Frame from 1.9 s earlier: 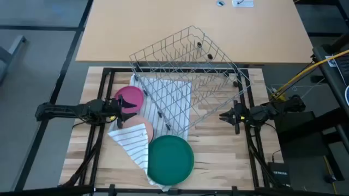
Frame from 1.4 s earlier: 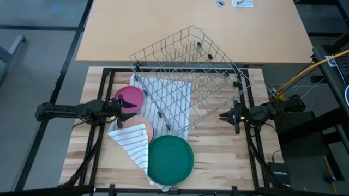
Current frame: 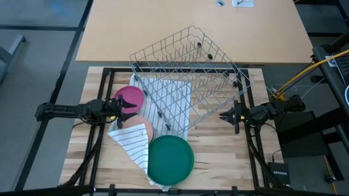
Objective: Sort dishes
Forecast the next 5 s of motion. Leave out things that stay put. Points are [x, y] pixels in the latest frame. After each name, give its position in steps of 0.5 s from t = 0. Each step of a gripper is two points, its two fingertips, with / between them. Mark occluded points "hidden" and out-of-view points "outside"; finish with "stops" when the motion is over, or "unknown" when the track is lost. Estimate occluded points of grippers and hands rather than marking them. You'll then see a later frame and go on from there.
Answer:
robot's right gripper: [219, 118]/[219, 115] [219, 117]/[219, 114] [219, 120]/[218, 119] [208, 128]/[207, 127] [192, 145]/[192, 144] [188, 147]/[189, 146] [187, 144]/[189, 142] [188, 146]/[190, 145] [189, 149]/[190, 147] [187, 150]/[189, 149] [186, 148]/[187, 148]

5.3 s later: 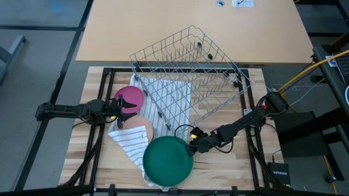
dark green plate: [168, 161] [167, 164] [166, 160] [172, 123] [194, 77] [210, 58] [219, 58] [225, 59] [228, 56] [230, 53] [225, 56]
robot's right gripper: [186, 148]/[186, 148] [183, 149]/[183, 149] [183, 142]/[184, 142] [193, 111]/[193, 111] [221, 72]/[221, 72] [236, 60]/[236, 60] [241, 56]/[241, 56] [243, 55]/[243, 55] [244, 54]/[244, 54] [250, 47]/[250, 47] [238, 51]/[238, 51]

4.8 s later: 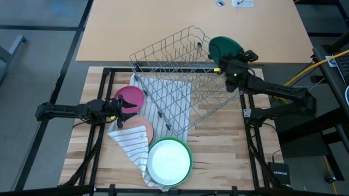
dark green plate: [227, 55] [222, 57] [223, 58] [227, 57] [227, 58] [227, 58] [227, 58] [227, 58] [225, 58] [221, 60] [221, 61]
robot's right gripper: [241, 50]/[241, 50] [237, 51]/[237, 51] [237, 51]/[237, 51] [240, 47]/[240, 47] [239, 48]/[239, 48] [238, 49]/[238, 49] [238, 49]/[238, 49] [238, 49]/[238, 49] [238, 49]/[238, 49] [232, 51]/[232, 51] [233, 51]/[233, 51]

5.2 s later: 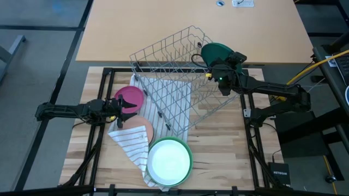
dark green plate: [221, 61] [220, 61] [215, 63] [214, 62] [213, 63] [213, 65] [212, 66] [212, 68] [211, 69] [210, 72] [210, 73]
robot's right gripper: [232, 52]/[232, 52] [231, 54]/[231, 54] [227, 58]/[227, 58] [225, 58]/[226, 58] [226, 59]/[226, 59] [225, 63]/[225, 63] [225, 63]/[225, 63] [225, 66]/[225, 66] [230, 73]/[230, 73] [228, 80]/[228, 80] [227, 86]/[227, 86]

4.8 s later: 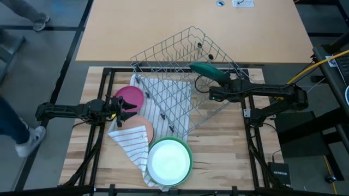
robot's right gripper: [228, 83]/[228, 83] [227, 86]/[227, 86] [226, 90]/[227, 90] [223, 101]/[226, 100] [210, 97]/[213, 95] [210, 81]/[212, 78] [213, 80]/[215, 76] [216, 79]/[218, 75] [217, 76]/[220, 73] [218, 75]/[218, 75] [216, 78]/[216, 78]

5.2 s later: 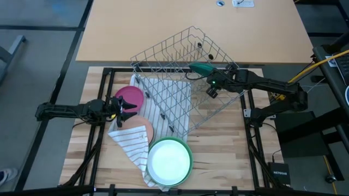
robot's right gripper: [215, 80]/[217, 78] [213, 90]/[214, 89] [218, 85]/[218, 84] [220, 77]/[221, 76] [218, 76]/[218, 75] [214, 78]/[218, 74] [214, 75]/[218, 69] [215, 74]/[218, 70] [217, 72]/[217, 72] [216, 73]/[218, 71] [214, 74]/[220, 68]

